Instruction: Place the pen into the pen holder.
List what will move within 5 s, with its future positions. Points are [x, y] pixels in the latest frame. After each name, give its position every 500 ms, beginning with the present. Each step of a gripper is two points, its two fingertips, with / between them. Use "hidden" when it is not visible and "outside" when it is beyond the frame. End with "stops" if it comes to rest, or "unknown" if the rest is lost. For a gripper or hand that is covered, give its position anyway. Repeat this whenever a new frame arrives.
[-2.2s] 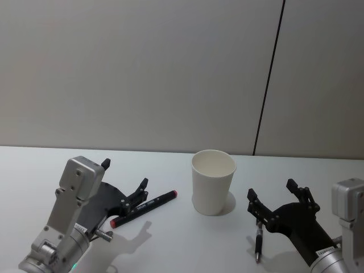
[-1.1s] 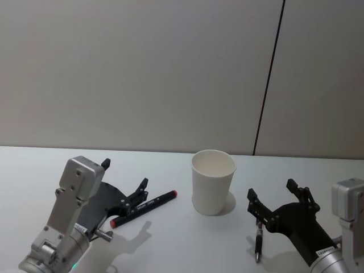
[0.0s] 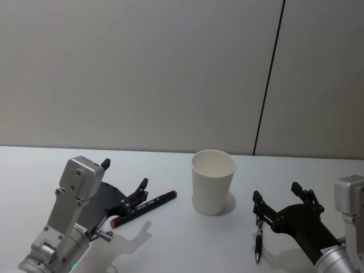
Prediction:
black ballpoint pen: [260, 233] [260, 233] [260, 233] [260, 233] [260, 233] [260, 233] [260, 233] [260, 233] [260, 233] [261, 227] [261, 218]
right gripper: [256, 193]/[295, 184] [260, 200]/[299, 193] [259, 206]/[298, 201] [253, 211]/[293, 206] [248, 214]/[288, 209] [243, 217]/[282, 214] [240, 220]/[279, 217] [241, 220]/[275, 218] [247, 219]/[269, 218] [250, 213]/[266, 212] [253, 206]/[265, 204]

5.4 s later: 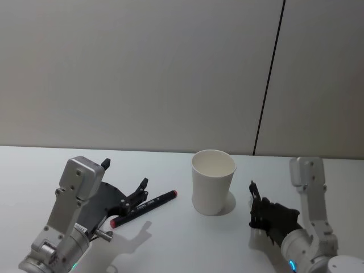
black ballpoint pen: [262, 212] [270, 181] [274, 146] [264, 124] [243, 121] [223, 119] [211, 123] [208, 135] [208, 149] [208, 164] [208, 168]
right gripper: [256, 200]/[264, 198] [265, 170]/[274, 167] [270, 136]/[279, 132] [259, 115]/[269, 110] [238, 113]/[247, 108] [217, 112]/[226, 106] [205, 116]/[214, 109] [199, 120]/[213, 113] [194, 122]/[215, 113] [189, 125]/[217, 114] [201, 126]/[232, 117]

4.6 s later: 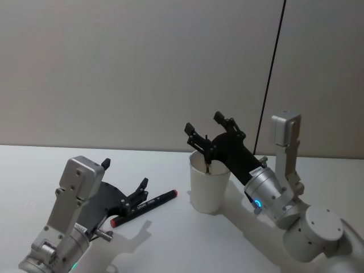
left gripper: [108, 160]/[146, 180] [108, 160]/[146, 180] [108, 160]/[146, 180] [108, 160]/[146, 180] [108, 160]/[146, 180] [108, 160]/[146, 180] [108, 160]/[146, 180] [107, 163]/[144, 184] [105, 169]/[139, 192] [103, 178]/[135, 202] [107, 185]/[135, 210]
right gripper: [188, 125]/[217, 114] [205, 126]/[236, 117] [222, 127]/[254, 121] [237, 133]/[271, 128] [242, 160]/[278, 153] [248, 182]/[286, 173] [250, 190]/[290, 181] stops

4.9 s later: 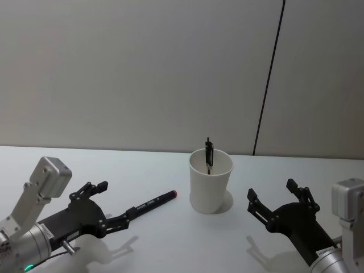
left gripper: [106, 184]/[135, 209] [109, 188]/[134, 214] [112, 192]/[135, 217] [115, 195]/[137, 219] [117, 197]/[138, 221] [119, 200]/[139, 222] [122, 203]/[140, 222] [124, 204]/[139, 221] [127, 206]/[139, 220] [130, 209]/[138, 219] [130, 208]/[136, 216]

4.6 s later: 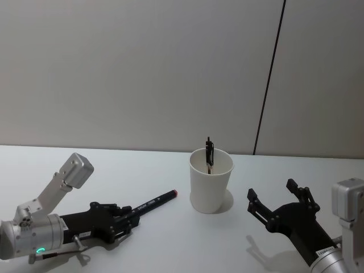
black marker with red ends: [144, 209] [143, 206] [142, 200] [145, 182] [158, 165] [193, 162] [220, 159] [234, 159] [241, 162] [243, 164] [244, 165]
left gripper: [131, 209]/[138, 218] [130, 207]/[136, 215] [127, 202]/[132, 209] [130, 185]/[135, 194] [140, 169]/[146, 180] [172, 164]/[179, 176] [197, 162]/[203, 174] [211, 162]/[217, 174] [218, 165]/[223, 178] [220, 168]/[225, 180] [220, 169]/[226, 181]
right gripper: [250, 191]/[290, 181] [250, 191]/[290, 181] [250, 191]/[290, 181] [250, 191]/[290, 181] [250, 191]/[290, 181] [250, 191]/[290, 181] [250, 191]/[290, 181] [250, 191]/[290, 181] [250, 191]/[290, 181] [250, 194]/[288, 183] [253, 202]/[287, 191]

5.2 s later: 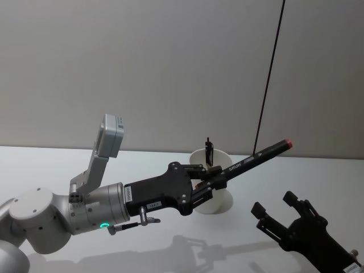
right gripper: [255, 206]/[287, 195] [262, 209]/[285, 203] [266, 197]/[269, 195] [258, 183]/[261, 182] [258, 170]/[262, 176] [262, 154]/[265, 165] [263, 148]/[265, 158] [261, 142]/[264, 154] [259, 140]/[262, 152] [259, 142]/[262, 151] [262, 146]/[263, 150]

